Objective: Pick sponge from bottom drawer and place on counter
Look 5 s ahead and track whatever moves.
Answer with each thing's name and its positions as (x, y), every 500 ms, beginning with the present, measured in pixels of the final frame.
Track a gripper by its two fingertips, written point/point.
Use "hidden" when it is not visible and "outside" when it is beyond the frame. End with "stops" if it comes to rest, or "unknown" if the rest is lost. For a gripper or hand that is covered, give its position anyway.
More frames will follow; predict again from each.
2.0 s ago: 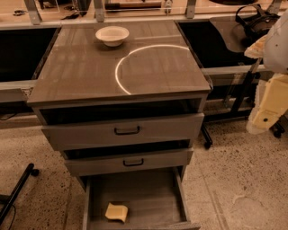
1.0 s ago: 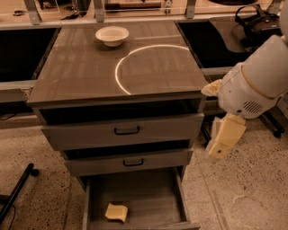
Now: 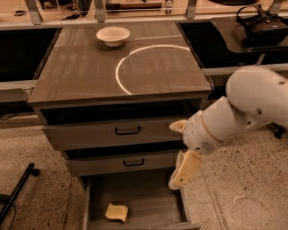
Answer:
white gripper with yellow fingers: (170, 127)/(172, 187) (158, 139)/(156, 193) (148, 153)/(144, 203) (146, 160)/(141, 208) (140, 172)/(134, 217) (135, 182)/(126, 224) (129, 186)/(121, 226) (128, 185)/(121, 223) (128, 184)/(121, 220) (126, 184)/(118, 220) (123, 185)/(114, 220)

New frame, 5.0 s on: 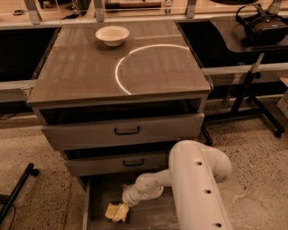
yellow sponge: (117, 212) (117, 212) (117, 212) (117, 212) (117, 212) (116, 211) (116, 208) (116, 209) (121, 205) (125, 202) (122, 203)
white gripper with yellow fingers: (123, 185)/(114, 220) (121, 186)/(114, 221) (120, 187)/(114, 223) (118, 188)/(114, 224) (117, 189)/(114, 225) (116, 192)/(114, 223) (113, 198)/(113, 216) (113, 200)/(114, 217) (118, 196)/(119, 213) (121, 193)/(124, 211) (117, 195)/(121, 213)

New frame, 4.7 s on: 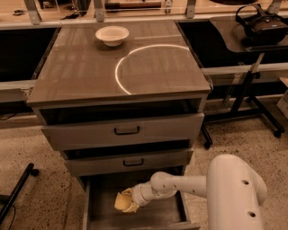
yellow sponge: (125, 202) (121, 204) (117, 205) (114, 204) (112, 200) (110, 194) (107, 181) (106, 160) (108, 149) (112, 141) (121, 121)
white gripper with yellow fingers: (121, 193)/(123, 211) (115, 196)/(120, 214) (110, 196)/(117, 215) (106, 195)/(115, 214) (104, 190)/(115, 211) (102, 184)/(113, 205) (97, 170)/(110, 193) (96, 149)/(109, 173) (97, 137)/(111, 162) (100, 129)/(114, 155) (110, 109)/(122, 136)

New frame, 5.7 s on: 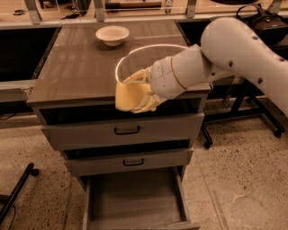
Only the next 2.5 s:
yellow sponge: (134, 96) (141, 87) (140, 79) (141, 66) (143, 57) (144, 66)
white gripper with yellow fingers: (123, 82)/(133, 111) (131, 74)/(139, 103) (131, 66)/(138, 93) (132, 54)/(138, 80) (135, 47)/(140, 70) (141, 41)/(144, 70)

